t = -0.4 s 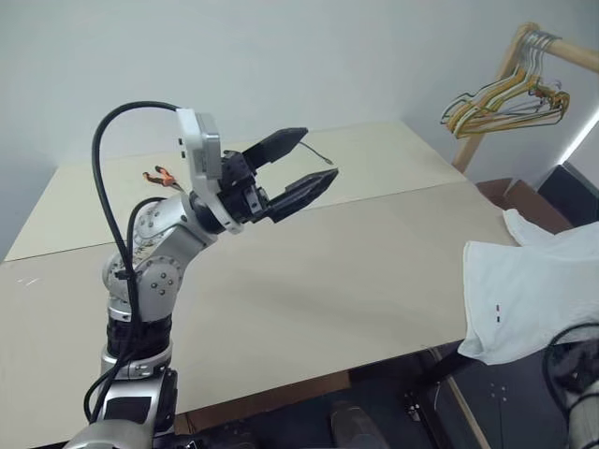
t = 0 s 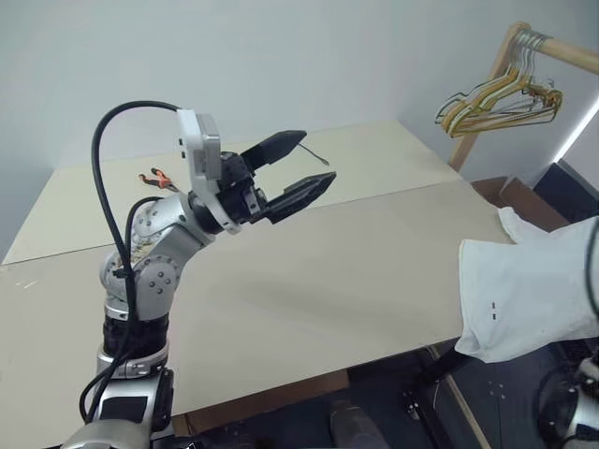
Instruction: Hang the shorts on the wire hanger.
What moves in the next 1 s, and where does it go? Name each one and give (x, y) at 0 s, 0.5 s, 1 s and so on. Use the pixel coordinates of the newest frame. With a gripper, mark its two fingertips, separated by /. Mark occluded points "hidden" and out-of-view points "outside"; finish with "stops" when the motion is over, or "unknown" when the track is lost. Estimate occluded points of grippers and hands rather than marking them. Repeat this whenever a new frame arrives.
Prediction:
left gripper: (307, 133)/(337, 173) (243, 207)/(274, 240) (226, 219)/(257, 256)
right gripper: outside (368, 182)/(340, 221) (363, 203)/(343, 242)

